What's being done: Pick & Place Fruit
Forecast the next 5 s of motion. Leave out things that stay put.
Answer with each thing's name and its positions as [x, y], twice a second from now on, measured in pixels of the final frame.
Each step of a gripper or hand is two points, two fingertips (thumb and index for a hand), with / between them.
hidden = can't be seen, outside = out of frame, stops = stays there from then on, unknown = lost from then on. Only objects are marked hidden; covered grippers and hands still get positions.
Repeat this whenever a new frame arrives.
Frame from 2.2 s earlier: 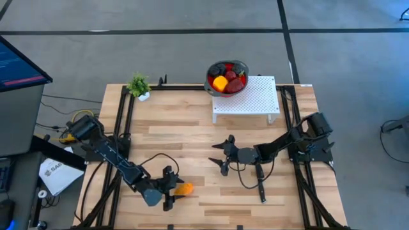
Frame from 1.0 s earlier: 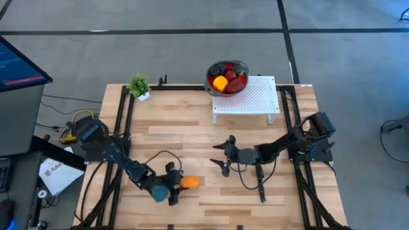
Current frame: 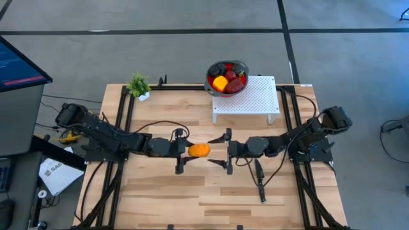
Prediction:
orange oblong fruit: [199, 150] [202, 151] [205, 152] [208, 153] [210, 131] [213, 109] [215, 88] [220, 81] [220, 81] [219, 84] [218, 86]
robot's right gripper: [208, 160]/[208, 143] [204, 157]/[203, 142] [204, 154]/[203, 146] [210, 158]/[210, 150] [221, 171]/[219, 163] [227, 135]/[227, 125] [215, 94]/[222, 87] [219, 85]/[227, 80] [217, 87]/[226, 80] [218, 87]/[229, 78] [221, 90]/[231, 80]

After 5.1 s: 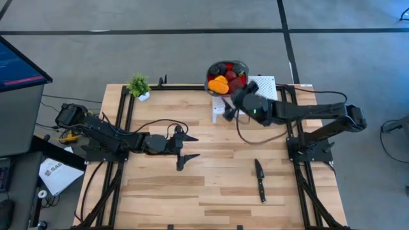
black knife: [260, 180] [260, 180] [260, 180] [260, 180] [261, 180] [259, 176] [255, 164] [251, 125] [270, 89] [264, 90] [260, 91]
robot's right gripper: [222, 96]/[232, 86] [242, 158]/[248, 146] [262, 192]/[270, 183] [259, 194]/[270, 188] [255, 191]/[264, 186] [259, 189]/[263, 187] [256, 172]/[260, 170] [247, 131]/[251, 129] [271, 97]/[276, 97] [264, 91]/[269, 90] [257, 96]/[261, 95]

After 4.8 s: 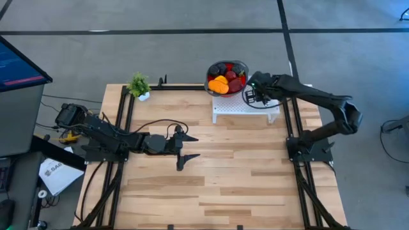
robot's left gripper: [199, 141]/[200, 154] [199, 141]/[200, 154] [199, 141]/[200, 154] [199, 141]/[200, 154] [199, 141]/[200, 154] [199, 140]/[201, 154] [199, 140]/[201, 154] [188, 136]/[188, 143] [166, 135]/[166, 135] [162, 145]/[162, 145] [160, 140]/[160, 140]
robot's right gripper: [259, 94]/[263, 94] [256, 97]/[260, 96] [256, 97]/[262, 95] [260, 96]/[267, 93] [261, 134]/[261, 129] [272, 134]/[272, 130] [276, 144]/[274, 139] [271, 148]/[269, 144] [267, 151]/[265, 147] stops

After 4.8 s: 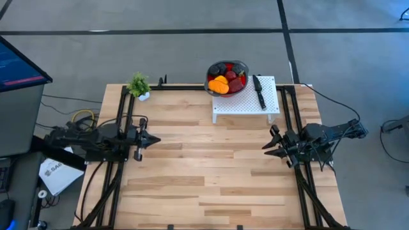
robot's right gripper: [265, 153]/[263, 149] [265, 153]/[263, 149] [265, 153]/[263, 149] [265, 153]/[263, 149] [261, 143]/[260, 139] [260, 144]/[260, 144] [258, 143]/[258, 143] stops

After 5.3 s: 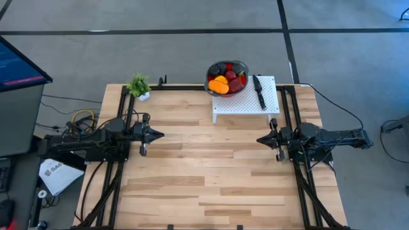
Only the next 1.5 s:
human hand: [0, 229]/[5, 227] [1, 228]/[9, 220] stops

